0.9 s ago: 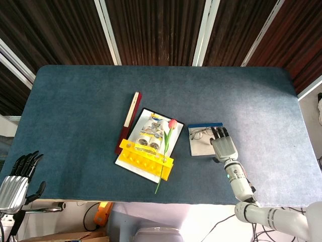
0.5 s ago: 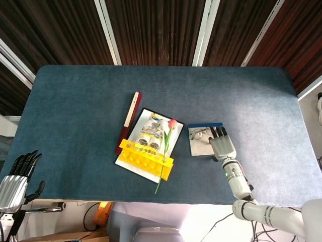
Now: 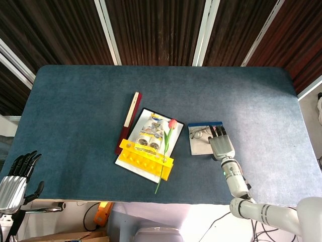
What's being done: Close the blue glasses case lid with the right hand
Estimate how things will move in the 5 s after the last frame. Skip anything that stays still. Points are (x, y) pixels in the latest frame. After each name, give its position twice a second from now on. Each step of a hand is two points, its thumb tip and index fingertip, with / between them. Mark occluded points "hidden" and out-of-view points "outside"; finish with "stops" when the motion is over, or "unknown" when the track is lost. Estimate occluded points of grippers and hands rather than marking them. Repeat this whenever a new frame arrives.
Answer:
blue glasses case: (207, 138) (208, 137) (207, 134) (205, 128) (205, 128) (205, 128) (208, 125) (213, 120) (217, 116) (220, 115) (220, 115)
right robot hand: (213, 154)/(211, 127) (214, 153)/(212, 126) (213, 148)/(212, 123) (214, 138)/(216, 119) (215, 137)/(216, 115) (216, 136)/(218, 113) (218, 130)/(222, 106) (223, 123)/(230, 99) (227, 119)/(235, 97) (232, 119)/(237, 98) (232, 123)/(239, 96)

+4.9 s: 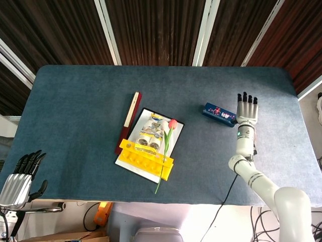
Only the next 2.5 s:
right robot hand: (232, 122)/(240, 94) (229, 128)/(235, 104) (230, 128)/(235, 107) (229, 128)/(235, 107) (232, 138)/(236, 107) (251, 161)/(253, 128)

